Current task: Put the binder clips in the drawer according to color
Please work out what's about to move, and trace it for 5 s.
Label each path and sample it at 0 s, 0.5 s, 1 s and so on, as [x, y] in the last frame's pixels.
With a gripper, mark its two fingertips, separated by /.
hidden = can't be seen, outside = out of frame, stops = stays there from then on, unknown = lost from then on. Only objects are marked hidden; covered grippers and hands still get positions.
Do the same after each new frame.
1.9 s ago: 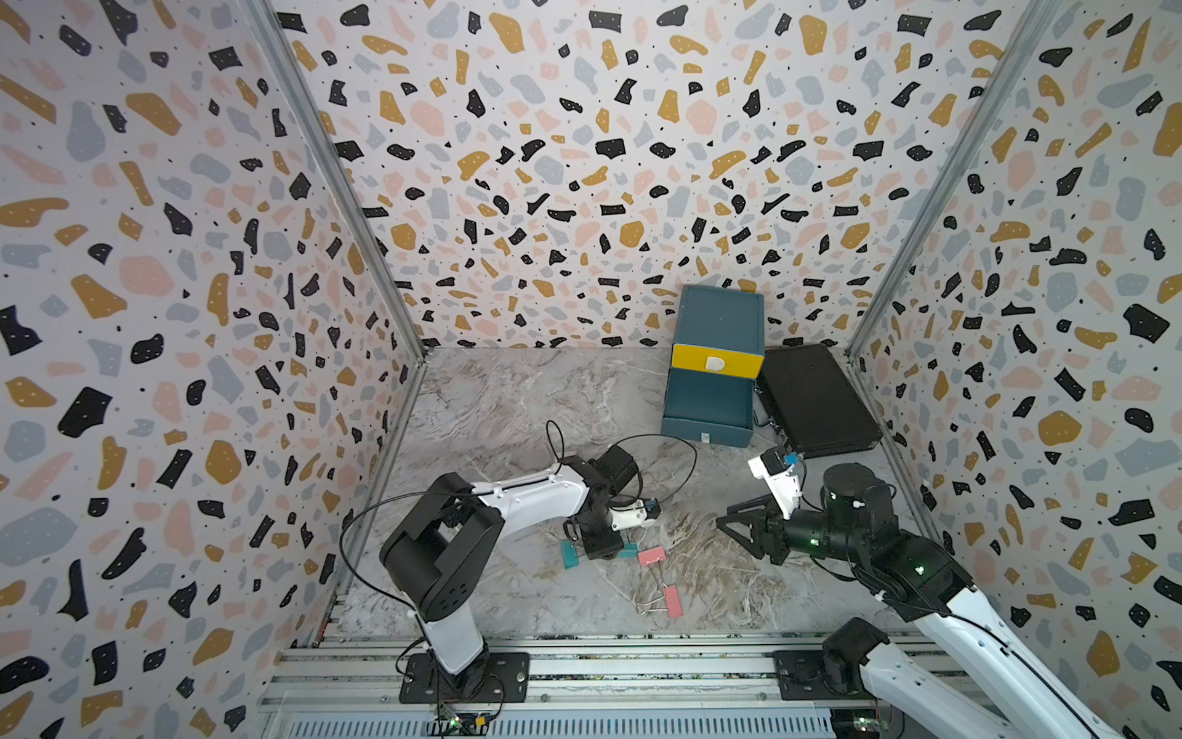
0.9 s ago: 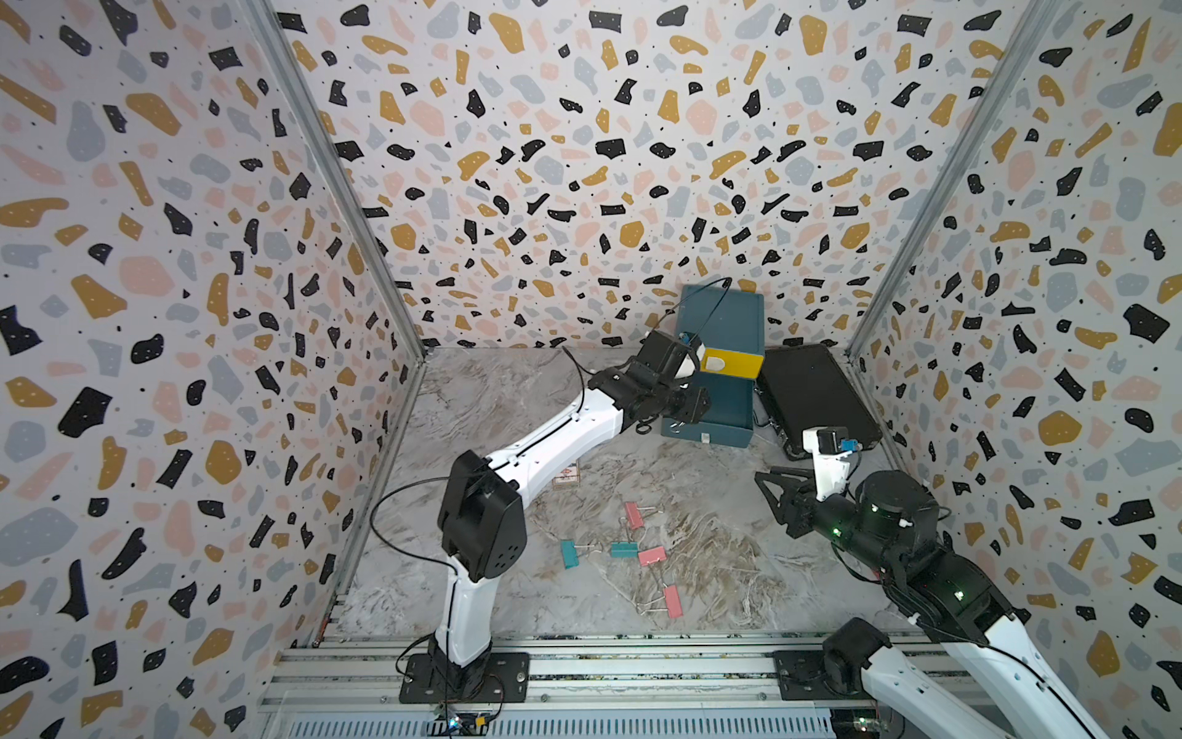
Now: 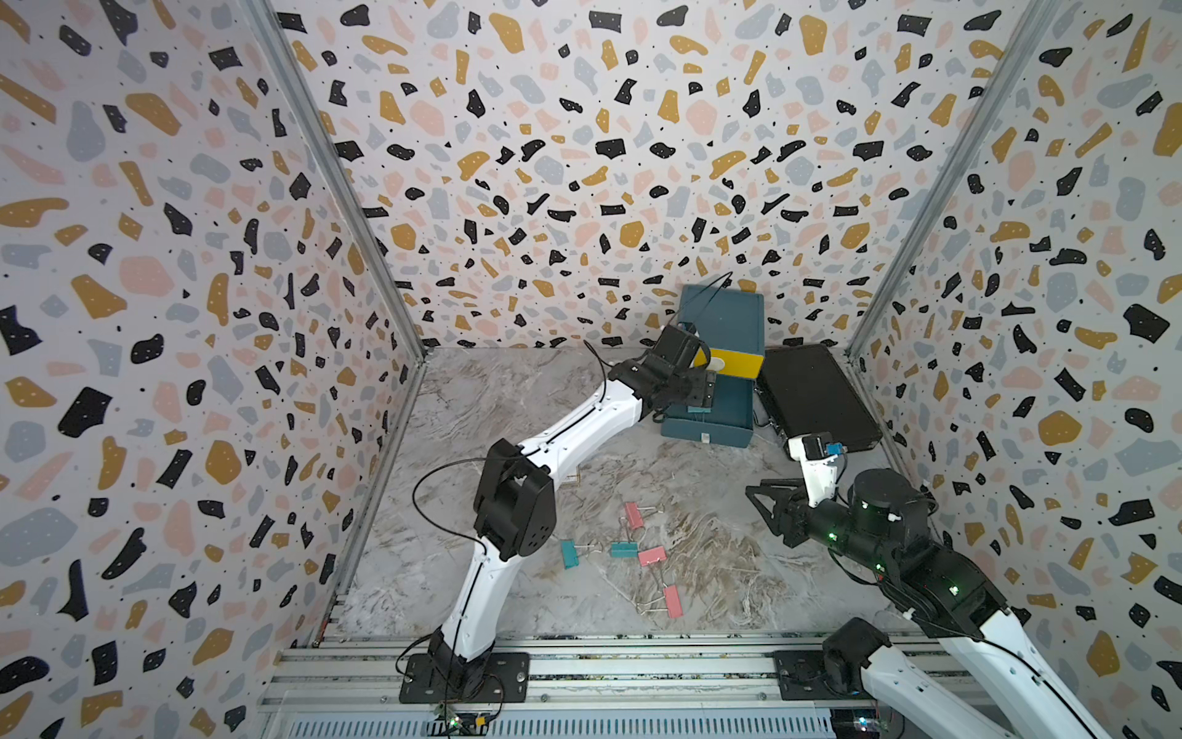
teal binder clip: [569, 552] [569, 552] [569, 552] [569, 552] [569, 552] [569, 552] hidden [661, 397] [688, 390] [703, 396] [704, 403]
left gripper: [694, 412]/[709, 397] [627, 481]/[645, 472] [561, 549]/[581, 547] [543, 569]/[567, 566] [549, 563]/[574, 559] [553, 562]/[572, 557] [567, 540]/[581, 534] [620, 449]/[631, 439] [673, 399]/[682, 388] [687, 400]/[701, 384] [659, 418]/[671, 399]
right gripper: [746, 490]/[761, 480] [741, 496]/[755, 486] [735, 502]/[749, 491] [737, 508]/[748, 497] [737, 512]/[750, 501] [737, 515]/[750, 504] [739, 509]/[753, 499] [752, 480]/[767, 471] [765, 457]/[781, 451] [768, 459]/[785, 454] [758, 477]/[774, 470]

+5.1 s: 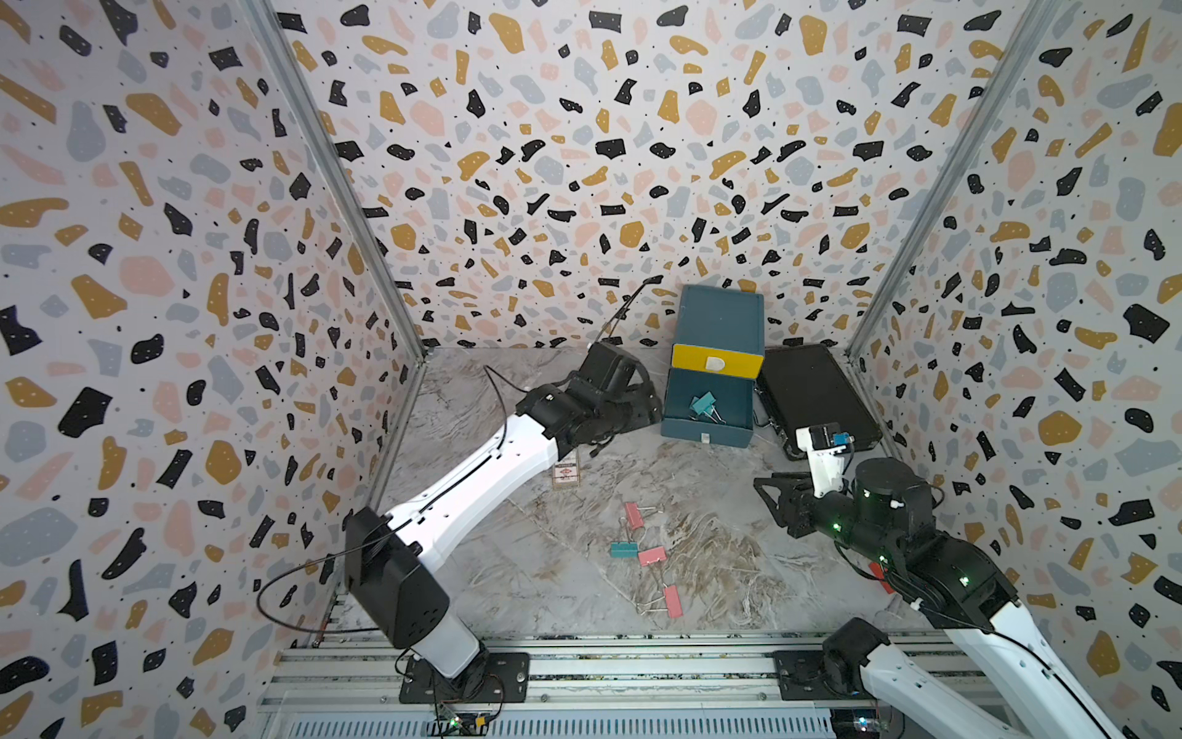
teal binder clip: [624, 549] [624, 549] hidden [624, 549] hidden hidden hidden hidden hidden [685, 406] [685, 406]
left gripper: [648, 423]/[659, 405] [608, 545]/[630, 541] [619, 552]/[646, 554] [619, 550]/[644, 553] [621, 552]/[639, 556] [621, 551]/[639, 554] [665, 475]/[682, 475] [689, 410]/[706, 408] [685, 412]/[708, 407] [675, 408]/[693, 396] [602, 453]/[611, 439]
right gripper: [754, 482]/[770, 475] [741, 499]/[755, 490] [739, 503]/[754, 493] [740, 505]/[755, 496] [737, 508]/[752, 499] [731, 515]/[744, 506] [750, 486]/[766, 479] [784, 459]/[797, 453] [775, 465]/[790, 460] [739, 463]/[750, 455] [720, 448]/[732, 443]

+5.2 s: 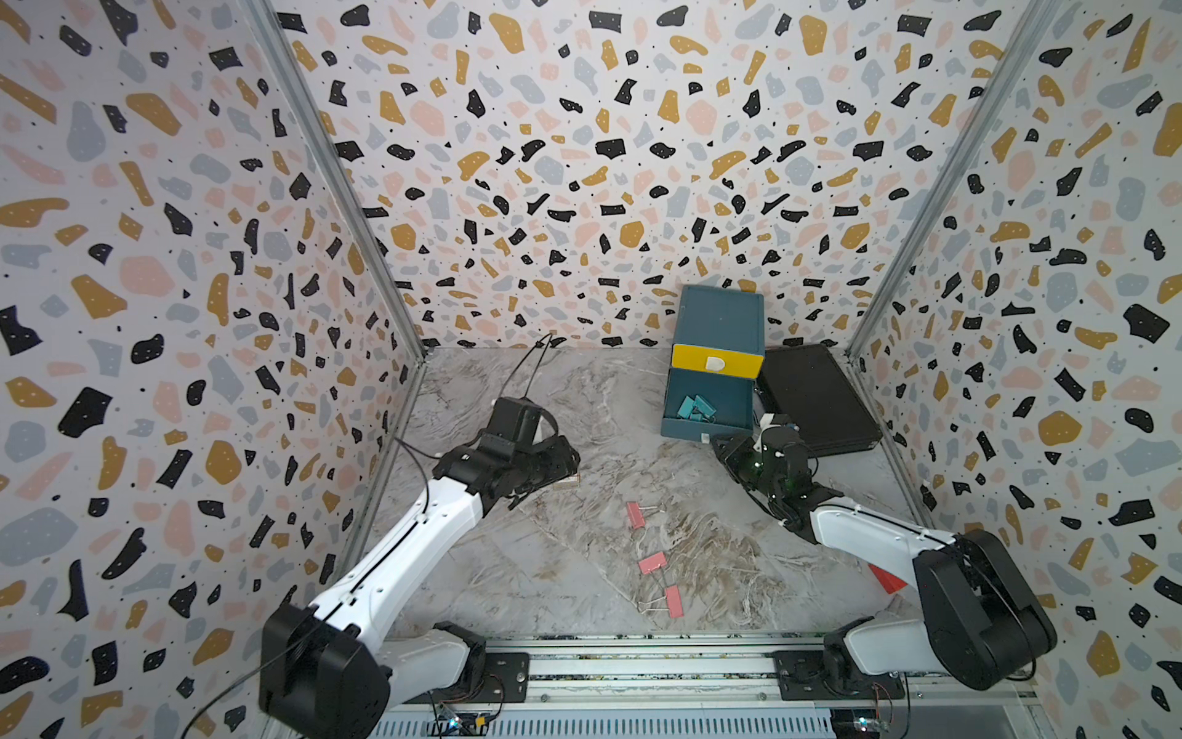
teal drawer: [707, 406] [707, 406] [706, 401] [707, 386] [711, 369] [714, 361] stops
left gripper: [573, 471]/[578, 456] [534, 497]/[537, 480] [527, 502]/[532, 487] [543, 505]/[547, 494] [559, 506]/[560, 499] [546, 509]/[548, 498] stops
right gripper: [713, 442]/[724, 438] [704, 440]/[715, 438] [701, 433]/[712, 431] [701, 416]/[712, 415] [707, 396]/[718, 394] [711, 385]/[721, 383] [712, 385]/[721, 384] [709, 390]/[719, 389] [707, 395]/[717, 394] [708, 405]/[718, 403] [708, 410]/[717, 408]

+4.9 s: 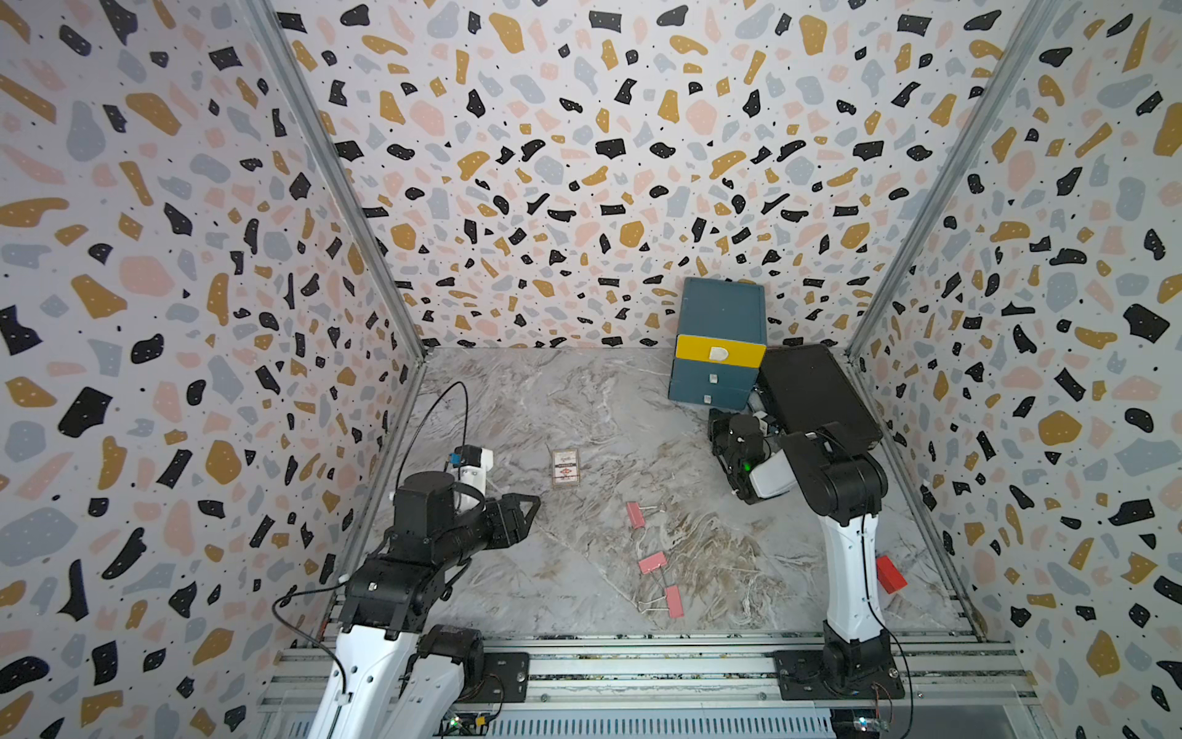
teal drawer: [711, 381] [711, 381] [711, 381] [711, 381] [711, 381] [711, 381] [711, 381] [711, 382] [707, 399] [707, 411] [707, 418]
right gripper: [709, 412]/[718, 410] [705, 404]/[714, 402] [704, 397]/[713, 395] [709, 414]/[718, 412] [708, 402]/[717, 400] [706, 397]/[715, 395] [704, 397]/[713, 395] [703, 399]/[713, 397] [700, 425]/[709, 423] [700, 438]/[709, 436] [706, 456]/[715, 453]

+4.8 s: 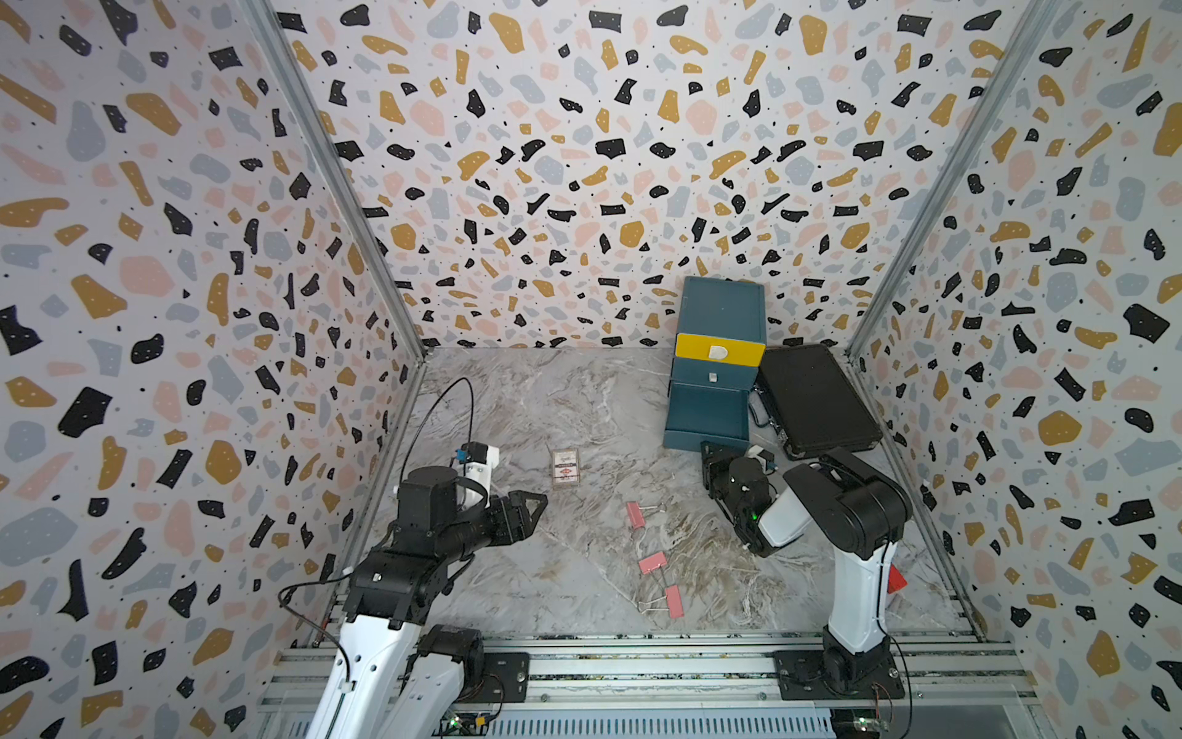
left gripper: [545, 506]/[549, 495] [559, 524]/[563, 507] [573, 542]/[578, 519] [597, 552]/[604, 524] [628, 549]/[645, 519] [628, 558]/[654, 547] [630, 532]/[654, 525] [630, 529]/[653, 520] [630, 525]/[652, 516] stops
right gripper: [700, 445]/[709, 443] [714, 472]/[723, 468] [728, 499]/[736, 493] [738, 519]/[746, 512] [741, 523]/[748, 515] [739, 530]/[746, 523] [750, 536]/[757, 528] stops

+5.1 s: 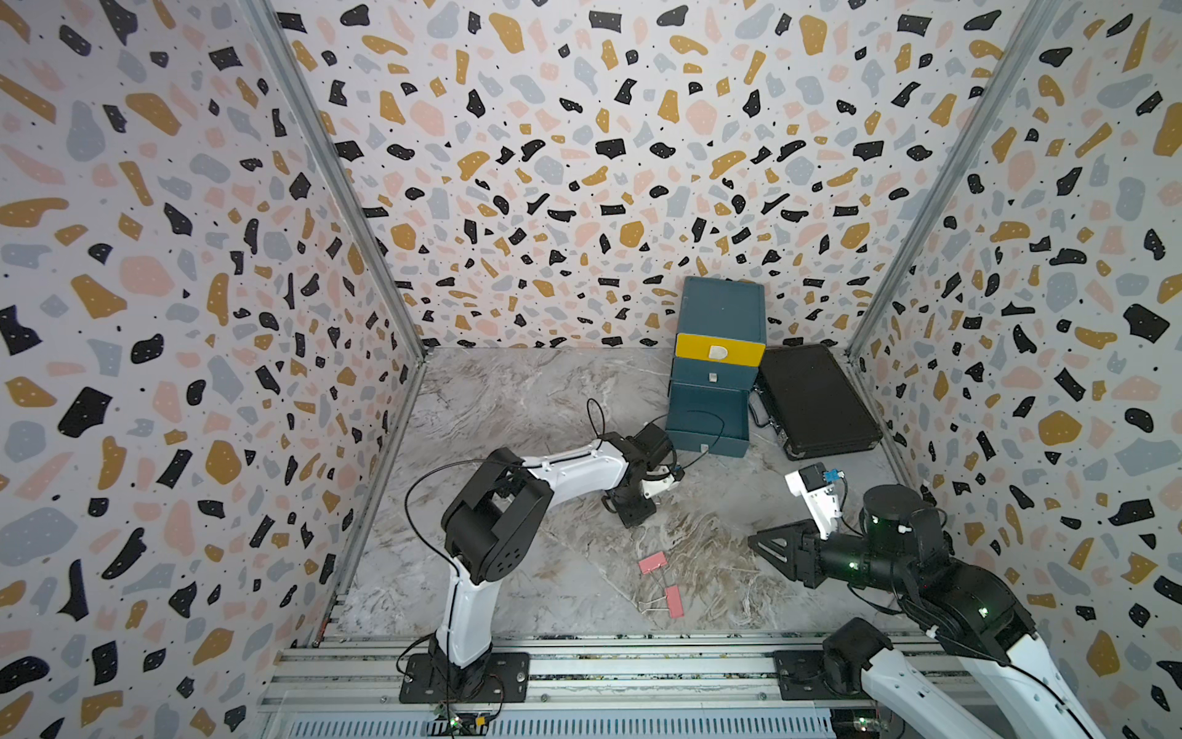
pink binder clip: [672, 600] [672, 600] [672, 600] [672, 600] [672, 600] [672, 600] [672, 600] [674, 597] [667, 552] [667, 521] [667, 521]
left gripper: [630, 521]/[645, 512] [682, 458]/[696, 447] [693, 436]/[706, 425] [677, 462]/[697, 448] [650, 519]/[676, 502] [624, 576]/[656, 556] [635, 578]/[661, 554] [645, 567]/[659, 556] [654, 528]/[669, 519] [665, 497]/[678, 486] [682, 447]/[694, 436]
right gripper: [748, 539]/[757, 532] [761, 493]/[774, 486] [778, 480]/[790, 475] [769, 493]/[782, 485] [761, 506]/[774, 495] [754, 519]/[766, 506] stops

